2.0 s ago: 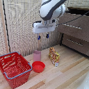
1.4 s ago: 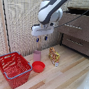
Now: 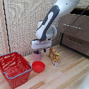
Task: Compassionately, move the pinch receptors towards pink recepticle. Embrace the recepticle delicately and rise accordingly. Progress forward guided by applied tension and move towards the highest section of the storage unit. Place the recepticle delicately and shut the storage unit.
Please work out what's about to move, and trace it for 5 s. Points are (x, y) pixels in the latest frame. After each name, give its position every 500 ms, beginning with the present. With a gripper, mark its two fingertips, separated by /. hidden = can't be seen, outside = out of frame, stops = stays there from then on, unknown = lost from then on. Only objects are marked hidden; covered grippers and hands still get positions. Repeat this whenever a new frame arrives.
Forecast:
pink cup: (37, 56) (37, 56) (37, 56) (37, 55) (37, 52) (38, 46) (39, 37) (41, 26) (46, 14) (53, 5) (61, 1)
gripper: (45, 52)/(38, 53) (45, 55)/(38, 57) (44, 56)/(40, 57) (42, 56)/(41, 56) (41, 51)/(41, 51) (42, 45)/(42, 45) (43, 37)/(43, 37) (44, 27)/(44, 27) (51, 15)/(51, 15) (59, 2)/(58, 2) outside

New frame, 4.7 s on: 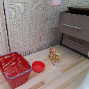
pink cup: (56, 2) (65, 1) (73, 0) (79, 1) (83, 1) hidden hidden hidden hidden hidden hidden
gripper: outside outside outside outside outside outside outside/(88, 3) outside/(80, 1) outside outside/(79, 1) outside/(79, 2)

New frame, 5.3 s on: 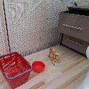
brown fabric drawer: (75, 25) (75, 25) (75, 25) (75, 25) (75, 25) (75, 25) (75, 25) (75, 25) (75, 25) (76, 24) (78, 23)
gripper: outside/(77, 5) (82, 1)/(74, 11) (78, 6)/(72, 15) (71, 12)/(68, 22) (64, 20)/(62, 29) (68, 18)/(66, 27) (71, 21)/(68, 29) (72, 22)/(69, 30) (71, 24)/(70, 28) (73, 24)/(73, 25) (77, 22)/(77, 23)

